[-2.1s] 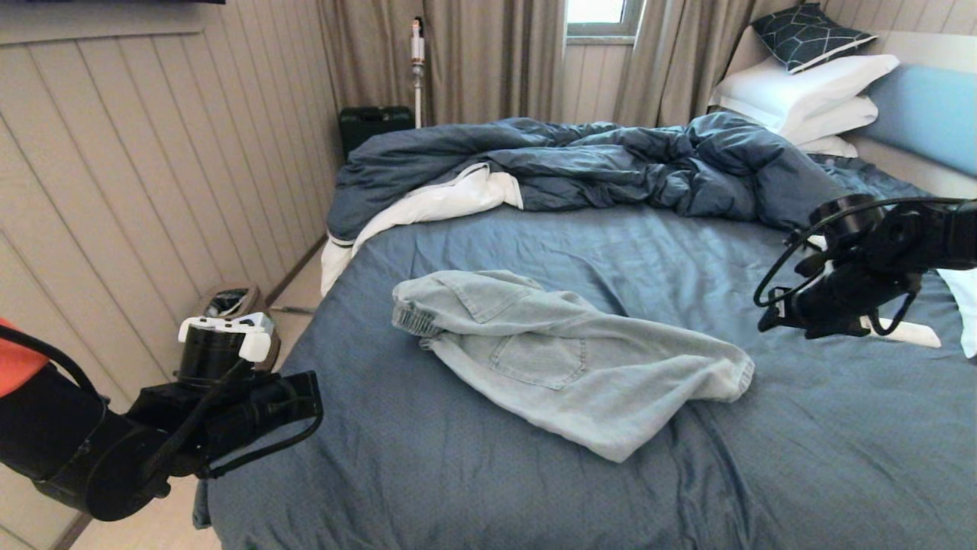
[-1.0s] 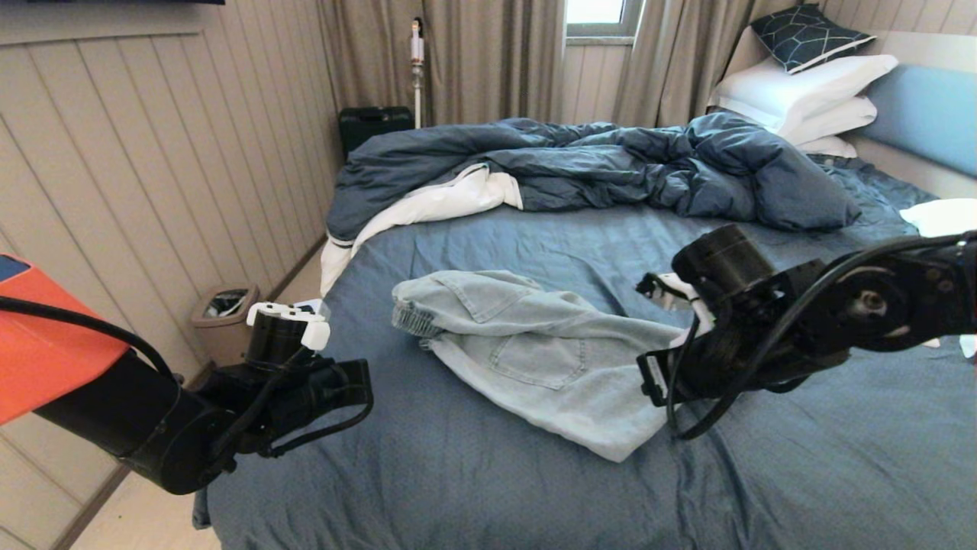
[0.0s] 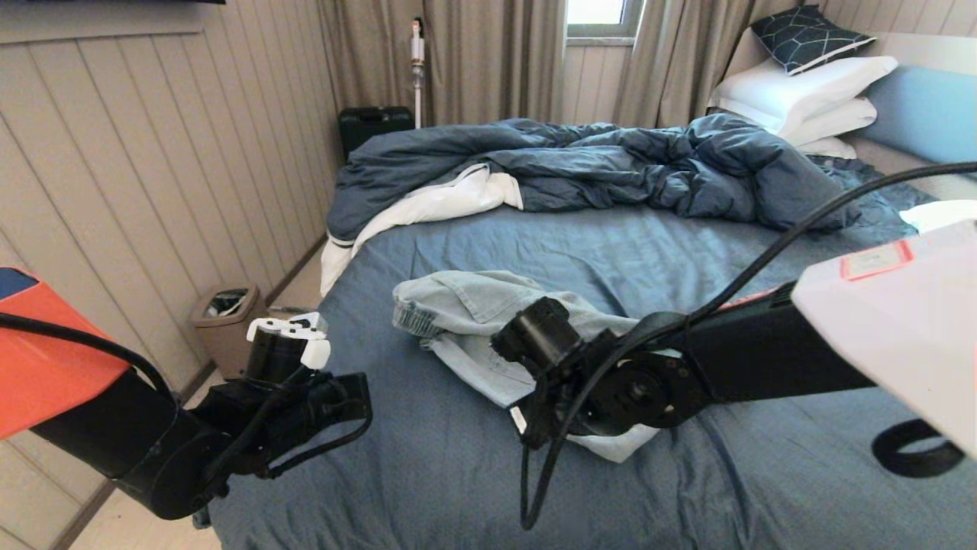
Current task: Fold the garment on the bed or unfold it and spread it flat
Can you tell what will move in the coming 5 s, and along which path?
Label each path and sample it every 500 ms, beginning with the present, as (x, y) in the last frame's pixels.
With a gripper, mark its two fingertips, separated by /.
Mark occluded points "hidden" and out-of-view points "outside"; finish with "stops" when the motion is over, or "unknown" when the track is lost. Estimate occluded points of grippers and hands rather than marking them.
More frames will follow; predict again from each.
light blue denim shorts: (568, 357) (568, 357) (568, 357) (568, 358) (568, 360) (567, 366) (565, 376) (562, 387) (562, 400) stops
robot's left gripper: (352, 386)/(354, 386) (357, 383)/(359, 382) (359, 386)/(361, 386) (366, 394)/(367, 394) (368, 398)/(369, 398) (370, 403)/(371, 402) (372, 405)/(373, 405) (372, 405)/(373, 405) (372, 405)/(373, 405) (372, 404)/(373, 404) (377, 396)/(378, 396)
robot's right gripper: (524, 416)/(558, 396) (456, 394)/(506, 367) (443, 385)/(495, 358) (463, 373)/(493, 359) (483, 367)/(486, 365) (500, 401)/(503, 399) (546, 471)/(549, 468) (541, 499)/(544, 495) (548, 539)/(560, 522) (555, 506)/(602, 459) (659, 409)/(725, 393)

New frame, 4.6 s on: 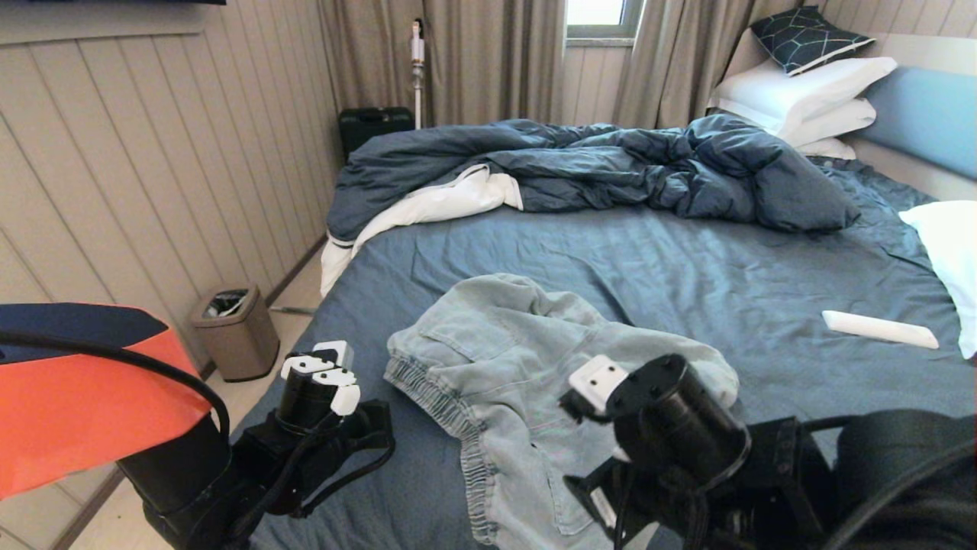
light blue denim shorts: (562, 406) (562, 406) (562, 406) (562, 406) (561, 406) (560, 405) (558, 405) (557, 405) (561, 407) (569, 413) (579, 421)
robot's left gripper: (372, 404)/(373, 404) (379, 392)/(380, 392) (405, 383)/(406, 383) (437, 358)/(438, 358) (423, 353)/(424, 353) (406, 353)/(407, 353) (394, 335)/(395, 335) (393, 334)/(394, 334) (400, 323)/(401, 322) stops
robot's right gripper: (570, 478)/(624, 435) (681, 412)/(738, 403) (743, 447)/(746, 447) (754, 481)/(756, 481) (742, 495)/(747, 495) (693, 505)/(739, 495) (658, 494)/(719, 482) (633, 470)/(685, 461) (673, 473)/(677, 473) (715, 485)/(719, 484) (758, 505)/(762, 504)

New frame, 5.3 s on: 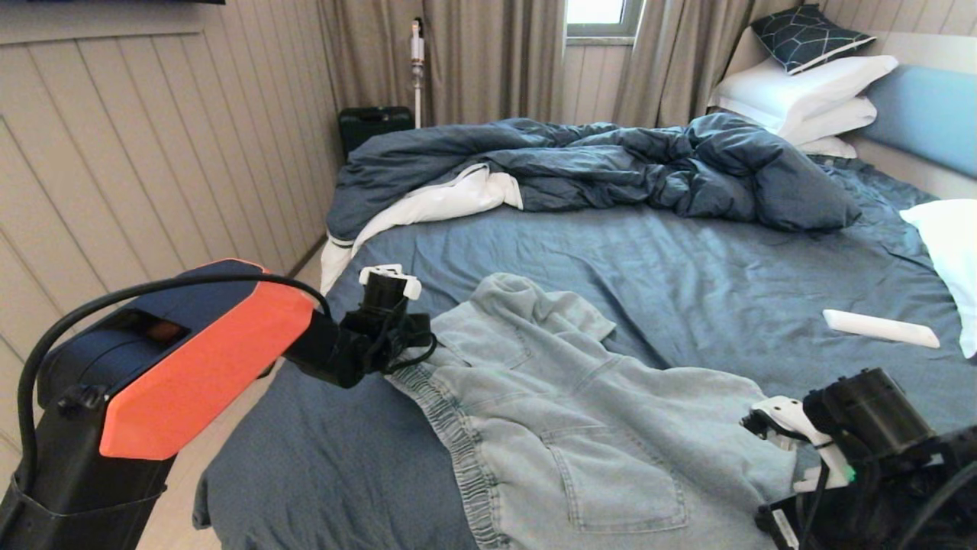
robot's left gripper: (406, 321)/(407, 321) (406, 320)/(407, 320) (405, 318)/(406, 317) (405, 319)/(406, 319) (405, 319)/(407, 319) (405, 317)/(406, 317) (401, 312)/(403, 312) (394, 325)/(395, 325) (347, 336)/(350, 336) (353, 355)/(392, 351) (367, 366)/(417, 361)
robot's right gripper: (763, 522)/(776, 517) (734, 494)/(787, 475) (685, 414)/(750, 399) (650, 381)/(686, 373) (654, 384)/(656, 383) (624, 362)/(625, 362) (607, 330)/(609, 330) (675, 349)/(677, 348) stops

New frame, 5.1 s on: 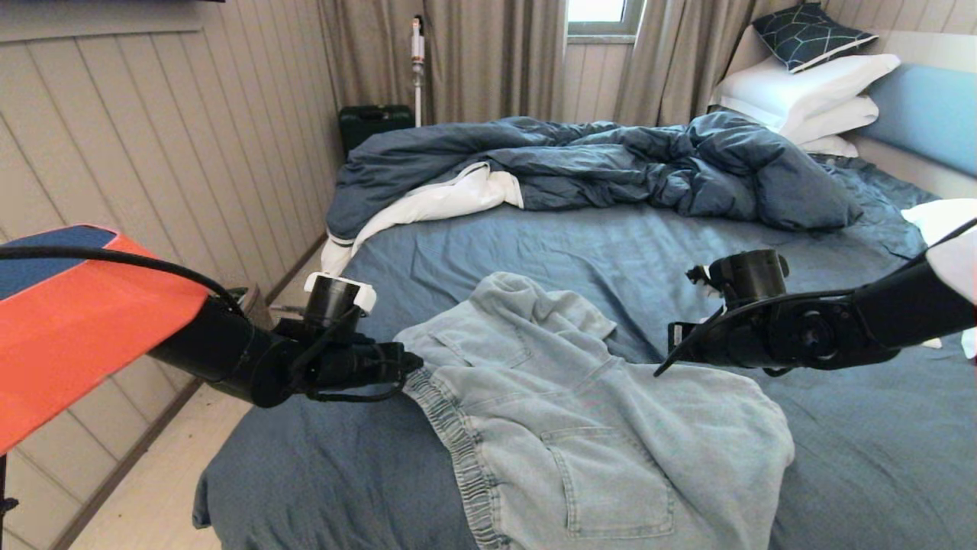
light blue denim shorts: (586, 426) (586, 426) (582, 423) (576, 417) (558, 410) (533, 401) (509, 392) stops
robot's left gripper: (369, 366)/(420, 362) (394, 366)/(449, 363) (414, 369)/(442, 367) (398, 307)/(402, 307) (363, 277)/(367, 277) (348, 282)/(352, 282) (323, 288)/(340, 289) (306, 289)/(347, 291) (299, 316)/(335, 316) (321, 364)/(323, 363) (343, 391)/(360, 385)

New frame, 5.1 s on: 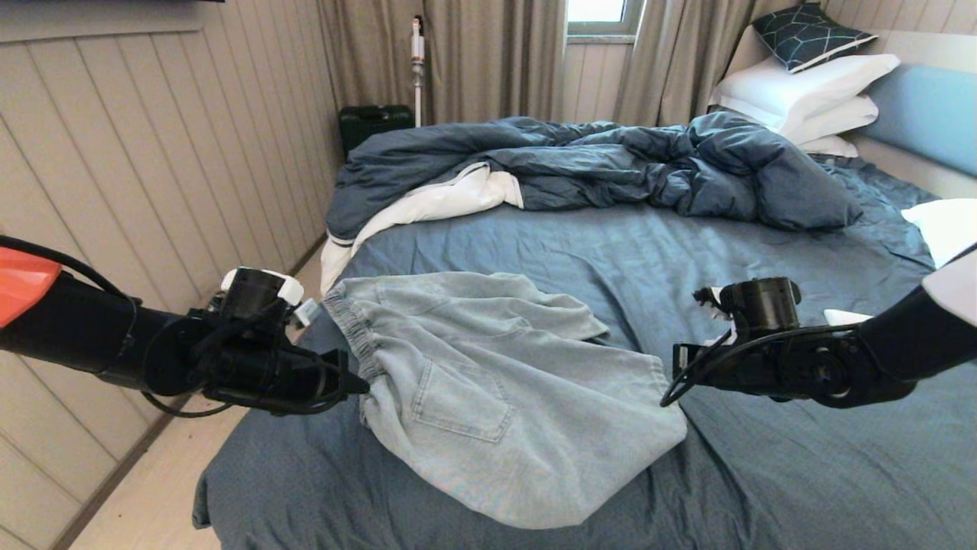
robot's left gripper: (343, 397)/(365, 389) (336, 417)/(382, 402) (348, 419)/(398, 405) (366, 420)/(368, 419) (341, 433)/(343, 433) (339, 444)/(341, 444) (327, 432)/(367, 422) (298, 402)/(355, 383) (291, 340)/(336, 323) (306, 335)/(308, 334) (307, 342)/(308, 342)
robot's right gripper: (679, 364)/(681, 364) (680, 366)/(682, 366) (681, 366)/(683, 367) (681, 365)/(683, 365) (680, 367)/(682, 367) (679, 368)/(681, 368) (680, 367)/(682, 367) (677, 365)/(680, 365) (658, 363)/(698, 368) (634, 362)/(686, 371) (623, 370)/(668, 376)

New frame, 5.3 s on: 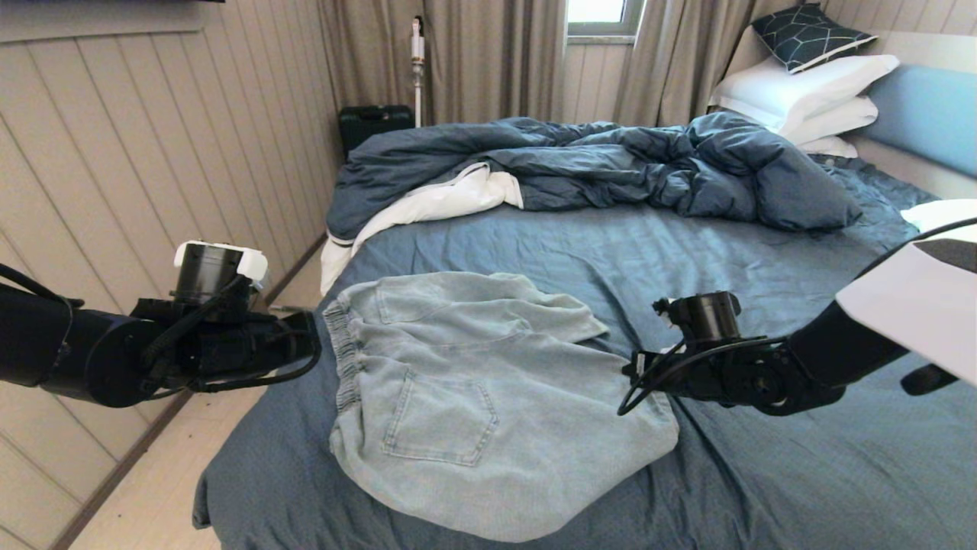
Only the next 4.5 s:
robot's right gripper: (626, 369)/(653, 373) (630, 351)/(633, 352) (631, 313)/(634, 313) (625, 326)/(627, 327) (616, 332)/(642, 334) (632, 345)/(683, 347) (637, 449)/(695, 415) (618, 484)/(668, 422) (623, 503)/(666, 434) (584, 448)/(632, 394)

